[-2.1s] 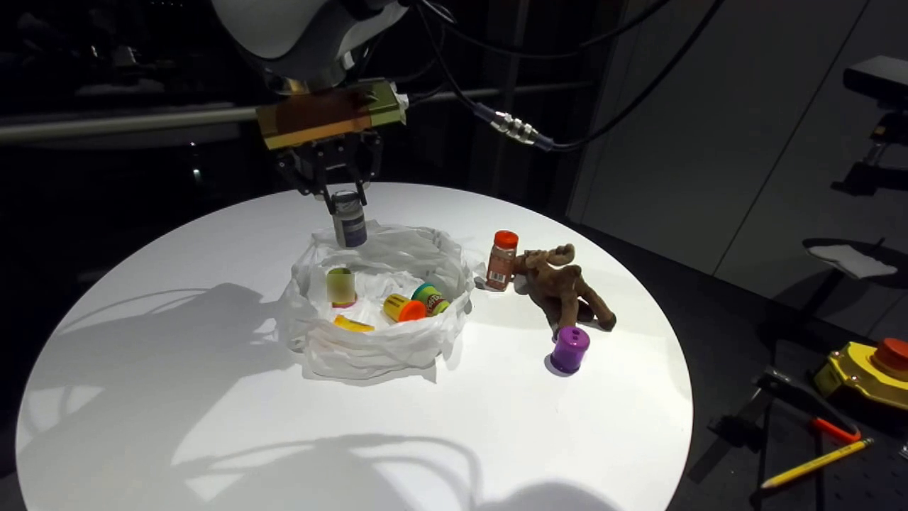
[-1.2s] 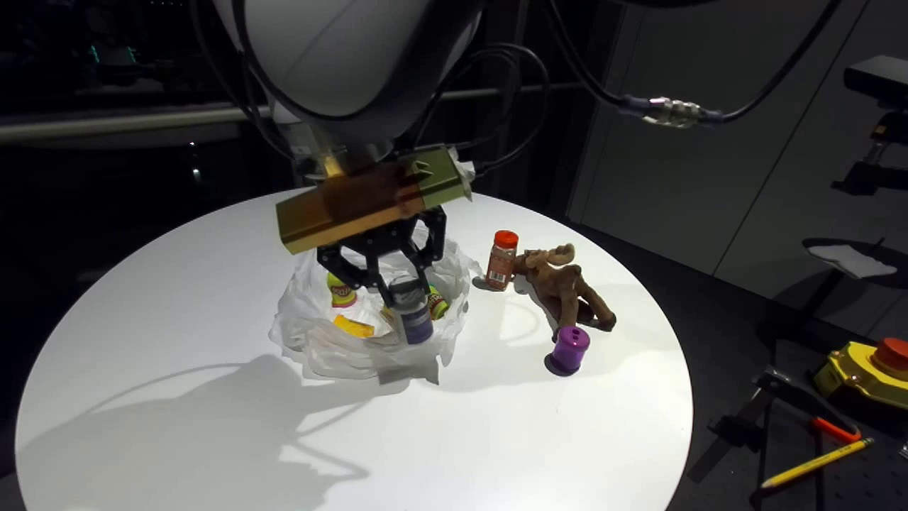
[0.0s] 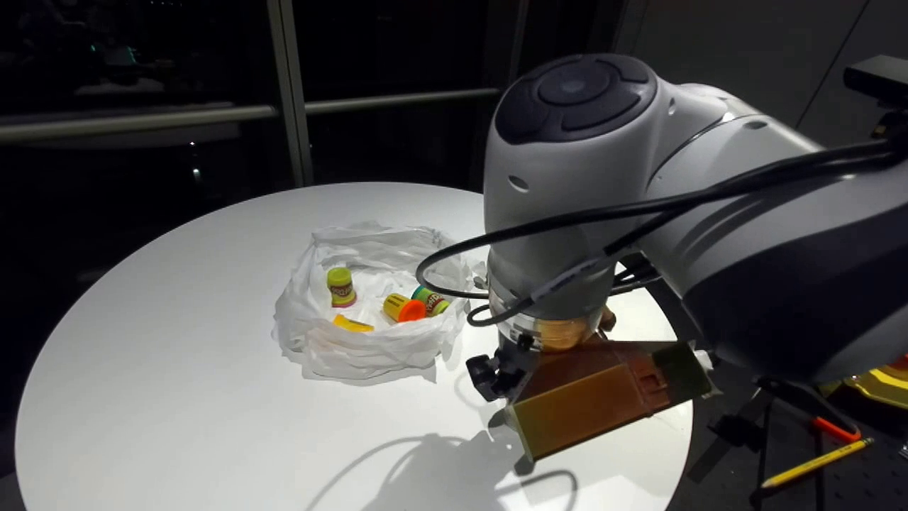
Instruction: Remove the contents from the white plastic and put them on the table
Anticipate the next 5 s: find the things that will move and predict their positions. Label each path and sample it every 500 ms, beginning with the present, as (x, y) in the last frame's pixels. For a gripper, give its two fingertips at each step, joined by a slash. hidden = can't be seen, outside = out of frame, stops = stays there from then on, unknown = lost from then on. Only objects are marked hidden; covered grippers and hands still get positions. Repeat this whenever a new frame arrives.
gripper: (550, 382)/(509, 398) (563, 314)/(494, 328) (548, 203)/(485, 210) (472, 183)/(412, 195) (407, 213)/(356, 238) (376, 243)/(333, 277) (366, 252)/(330, 286) (365, 256)/(333, 290) (363, 255)/(331, 287) (358, 266)/(339, 285) (354, 271)/(340, 284)

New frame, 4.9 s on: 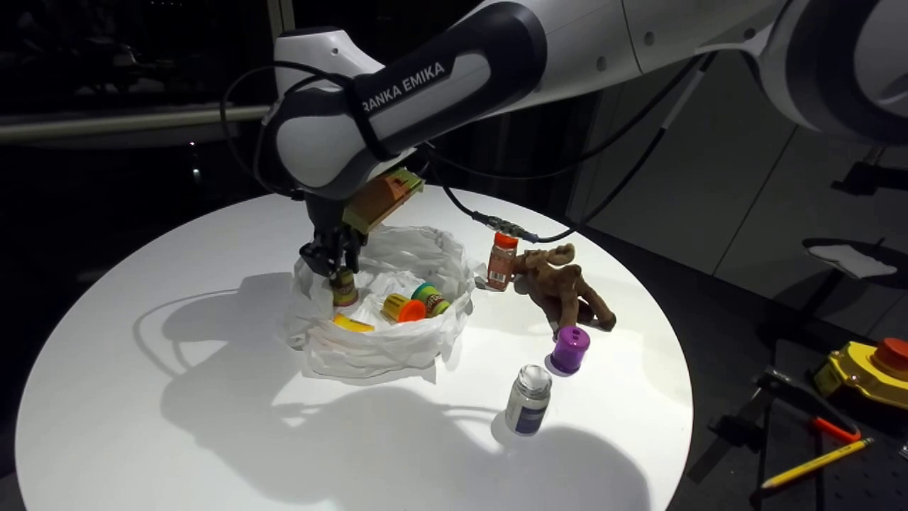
Play-Doh tub with pink lid: (342, 287) (343, 261) (345, 258) (351, 314) (356, 366) (356, 408) (356, 438) stops
gripper: (354, 271)/(340, 285) (350, 240)/(334, 253) (359, 229)/(339, 244) (353, 277)/(331, 301) (368, 324)/(346, 358) (365, 363)/(344, 392) (367, 404)/(346, 436) (374, 328)/(326, 382) (404, 243)/(355, 272) (408, 268)/(361, 294) (395, 284)/(348, 312)

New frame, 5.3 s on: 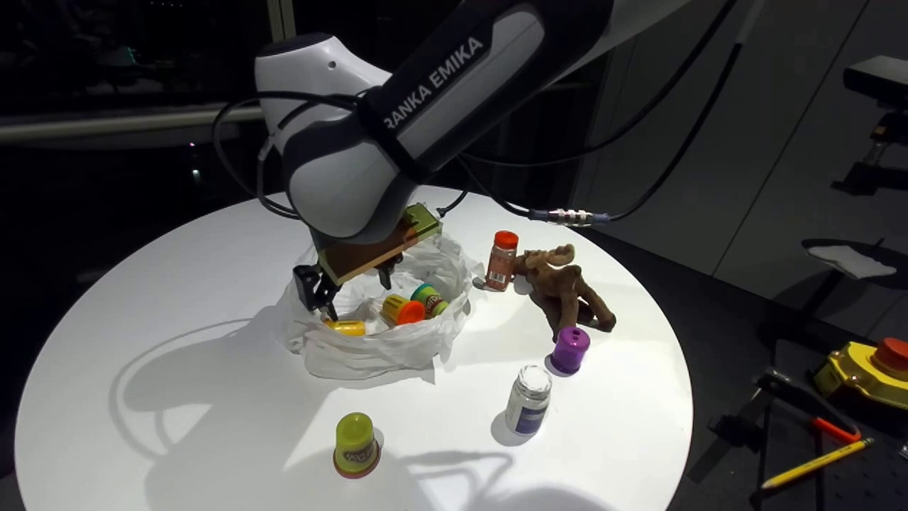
gripper: (385, 286)/(336, 315) (366, 295)/(315, 327) (363, 293)/(312, 326) (368, 301)/(322, 338) (369, 304)/(333, 347) (362, 301)/(334, 347) (360, 284)/(338, 328) (359, 294)/(344, 338) (357, 308)/(347, 354) (358, 316)/(350, 351) (357, 313)/(352, 332)

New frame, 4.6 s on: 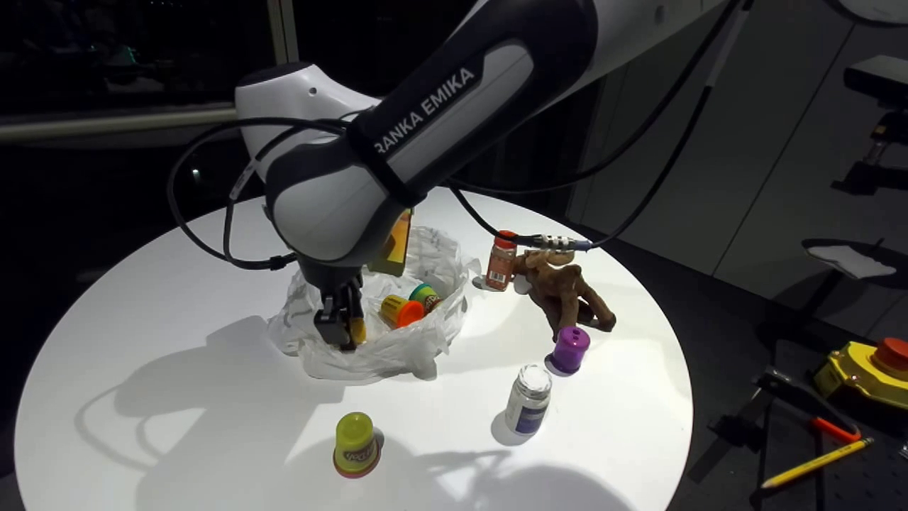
yellow tub with yellow lid: (343, 332) (338, 319) (364, 310) (393, 301) (416, 334) (421, 370) (409, 407) (403, 428) stops
gripper: (357, 318)/(350, 347) (358, 308)/(353, 327) (365, 262)/(355, 280) (403, 257)/(390, 279) (444, 322)/(432, 353) (445, 359)/(430, 386) (433, 394)/(415, 419) (433, 411)/(409, 445) (437, 324)/(389, 369) (418, 258)/(372, 292) (412, 274)/(372, 309)

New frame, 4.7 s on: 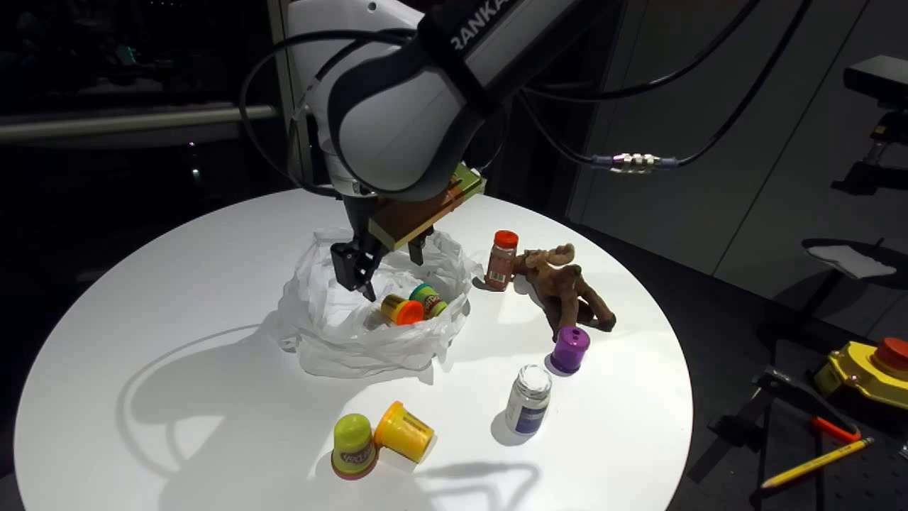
yellow tub with orange lid: (403, 311) (403, 311) (403, 311) (403, 311) (403, 311) (402, 300) (401, 286) (400, 272) (437, 249) (532, 306) (553, 295)
gripper: (416, 263)/(373, 296) (409, 279)/(371, 314) (415, 286)/(380, 321) (404, 294)/(385, 312) (406, 296)/(384, 321) (410, 295)/(382, 328) (401, 299)/(387, 316) (400, 263)/(383, 277) (438, 226)/(416, 240) (534, 290)/(511, 305) (559, 279)/(536, 289)

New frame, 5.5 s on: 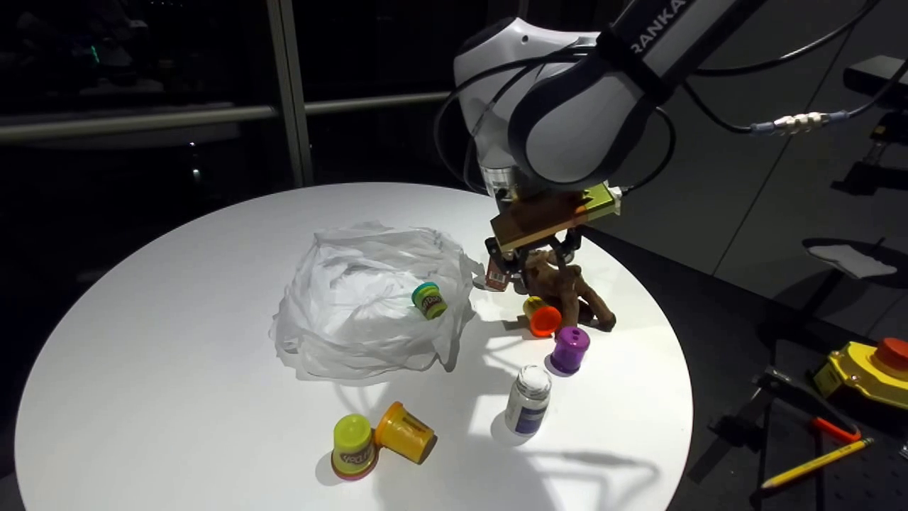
Play-Doh tub with teal lid: (428, 299) (428, 299) (428, 299) (428, 299) (428, 299) (428, 299) (428, 299) (429, 298) (429, 292) (427, 271) (423, 241)
gripper: (561, 271)/(528, 284) (558, 256)/(505, 273) (482, 221)/(424, 240) (446, 230)/(398, 252) (438, 254)/(395, 276) (433, 273)/(391, 298) (442, 289)/(401, 315) (444, 300)/(417, 317) (442, 304)/(424, 316) (442, 268)/(422, 279) (444, 243)/(420, 257)

